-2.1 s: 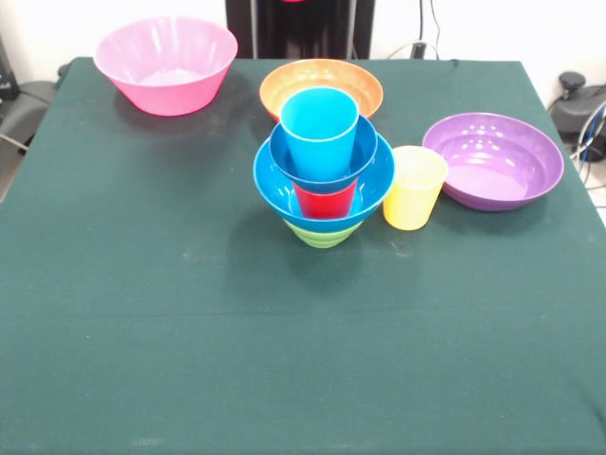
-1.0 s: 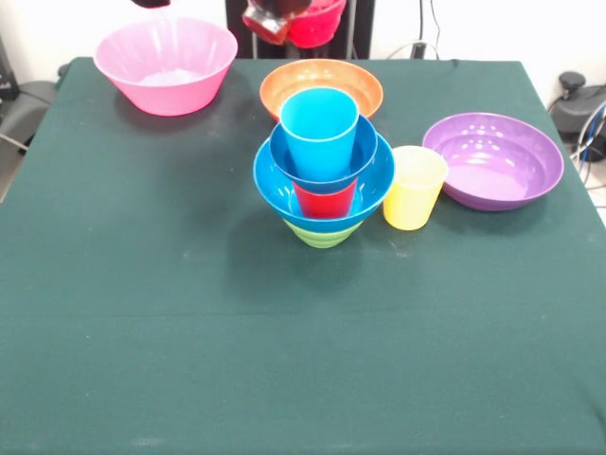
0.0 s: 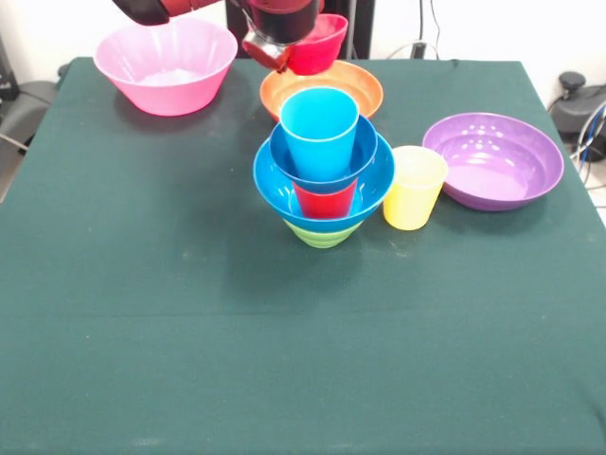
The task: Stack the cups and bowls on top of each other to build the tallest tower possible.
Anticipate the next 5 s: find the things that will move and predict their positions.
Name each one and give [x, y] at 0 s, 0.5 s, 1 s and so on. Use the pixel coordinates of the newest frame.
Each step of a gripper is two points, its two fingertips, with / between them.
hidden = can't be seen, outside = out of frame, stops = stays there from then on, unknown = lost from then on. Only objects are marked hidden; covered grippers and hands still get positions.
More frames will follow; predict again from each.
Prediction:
red ribbed bowl: [311, 44] [309, 64] [306, 71] [304, 73] [295, 70] [280, 52] [275, 44] [289, 51] [306, 55] [297, 46] [289, 41]
gripper: [290, 60]/[290, 60] [289, 80]/[289, 80] [285, 86]/[285, 86] [284, 88]/[284, 88] [276, 86]/[276, 86] [256, 67]/[256, 67] [246, 54]/[246, 54] [260, 63]/[260, 63] [278, 68]/[278, 68] [265, 54]/[265, 54] [257, 52]/[257, 52]

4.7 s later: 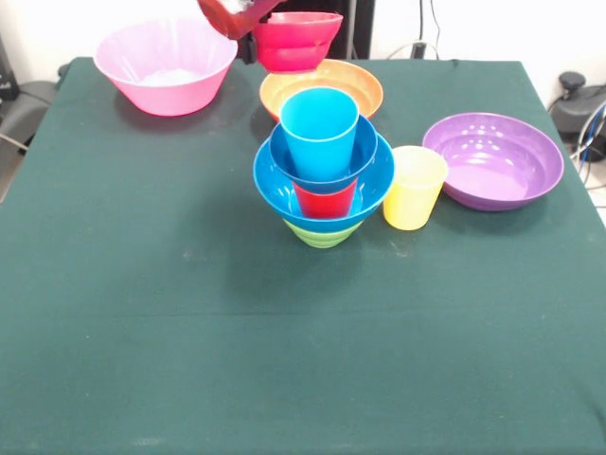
red ribbed bowl: [293, 41] [286, 42] [288, 38] [305, 38] [320, 43] [323, 53] [322, 57] [319, 60] [319, 67] [321, 81] [320, 87]
gripper: [263, 54]/[263, 54] [256, 52]/[256, 52] [252, 50]/[252, 50] [264, 40]/[264, 40] [279, 49]/[279, 49] [286, 63]/[286, 63] [286, 67]/[286, 67] [282, 70]/[282, 70] [277, 73]/[277, 73] [283, 92]/[283, 92] [282, 96]/[282, 96]

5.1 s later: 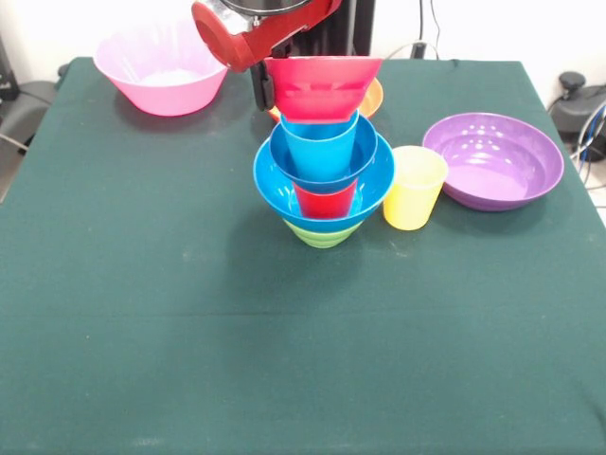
gripper: [281, 97]/[281, 97] [279, 98]/[279, 98] [276, 98]/[276, 98] [274, 97]/[274, 97] [276, 97]/[276, 97] [276, 97]/[276, 97] [276, 97]/[276, 97] [280, 104]/[280, 104] [287, 112]/[287, 112] stops

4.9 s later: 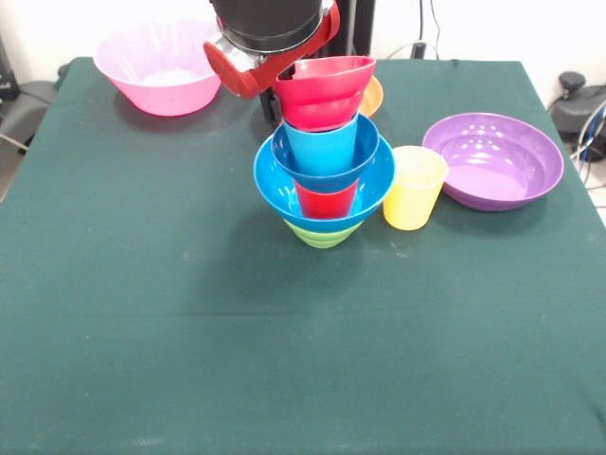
gripper: [287, 111]/[287, 111] [294, 108]/[294, 108] [295, 105]/[295, 105] [290, 107]/[290, 107] [285, 109]/[285, 109] [284, 109]/[284, 109] [284, 109]/[284, 109] [290, 101]/[258, 124] stops

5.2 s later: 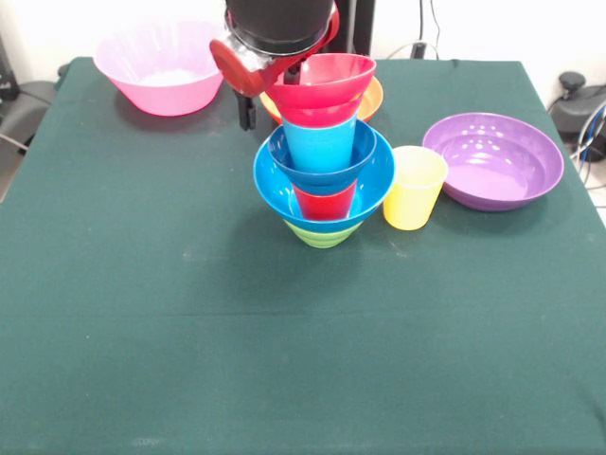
gripper: [291, 96]/[261, 120] [292, 83]/[261, 107] [288, 71]/[256, 94] [281, 58]/[248, 81] [258, 42]/[223, 63] [235, 69]/[201, 92] [233, 112]/[204, 138] [222, 140]/[194, 166] [186, 159]/[160, 188] [168, 186]/[145, 218] [170, 221]/[149, 254]

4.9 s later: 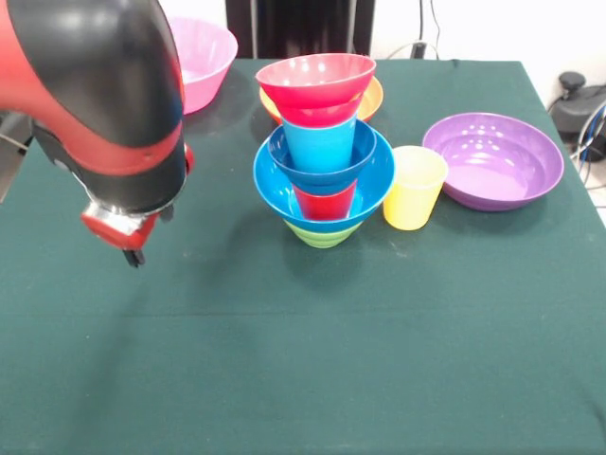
gripper: [169, 219]/[149, 251] [167, 225]/[150, 258] [157, 221]/[140, 254] [146, 196]/[131, 229] [137, 141]/[125, 172] [107, 117]/[94, 145] [106, 94]/[93, 121] [106, 68]/[94, 93] [99, 53]/[87, 78] [117, 61]/[106, 85] [129, 63]/[119, 87]

